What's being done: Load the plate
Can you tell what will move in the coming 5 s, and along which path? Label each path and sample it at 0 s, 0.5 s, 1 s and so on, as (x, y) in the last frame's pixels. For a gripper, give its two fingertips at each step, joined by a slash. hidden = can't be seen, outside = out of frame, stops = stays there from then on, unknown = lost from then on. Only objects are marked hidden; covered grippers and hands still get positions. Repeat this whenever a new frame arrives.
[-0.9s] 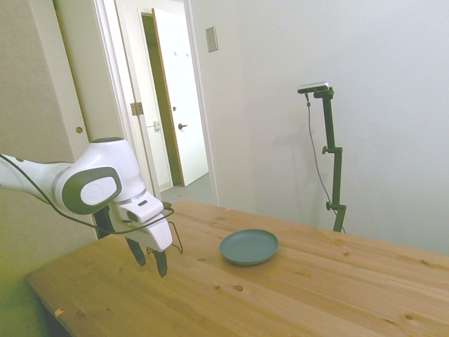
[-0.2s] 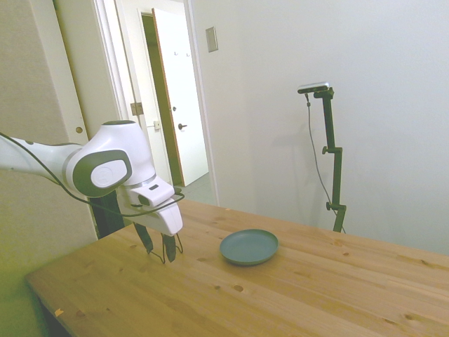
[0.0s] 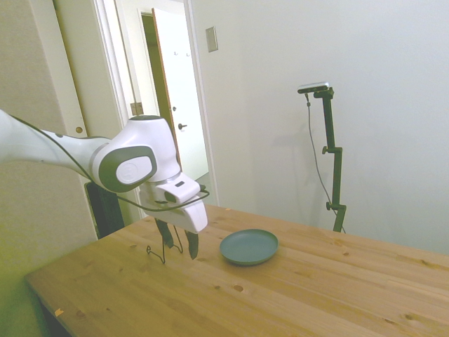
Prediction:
green plate: (249, 247) (249, 247) (249, 247) (249, 247) (249, 247) (249, 247) (249, 247) (245, 246) (245, 237) (228, 209) (193, 178)
gripper: (190, 255)/(169, 246) (237, 246)/(212, 235) (271, 246)/(247, 232) (285, 251)/(262, 237) (280, 255)/(259, 241) (277, 257)/(256, 242) (273, 256)/(258, 245) (270, 256)/(262, 251) (269, 251)/(269, 250) (259, 210)/(259, 210) (195, 152)/(195, 152)

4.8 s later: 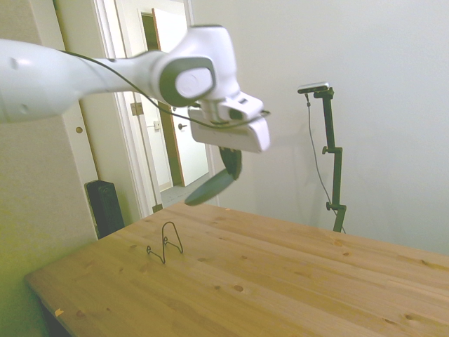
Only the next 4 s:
green plate: (212, 186) (175, 169) (164, 176) (159, 189) (159, 203) (161, 211) (161, 220) (161, 224) (160, 226)
gripper: (233, 175)/(233, 175) (181, 150)/(181, 150) (172, 160)/(172, 160) (162, 170)/(162, 170) (159, 182)/(159, 182) (161, 190)/(161, 190) (162, 199)/(162, 199) (161, 202)/(161, 202) (160, 204)/(160, 204)

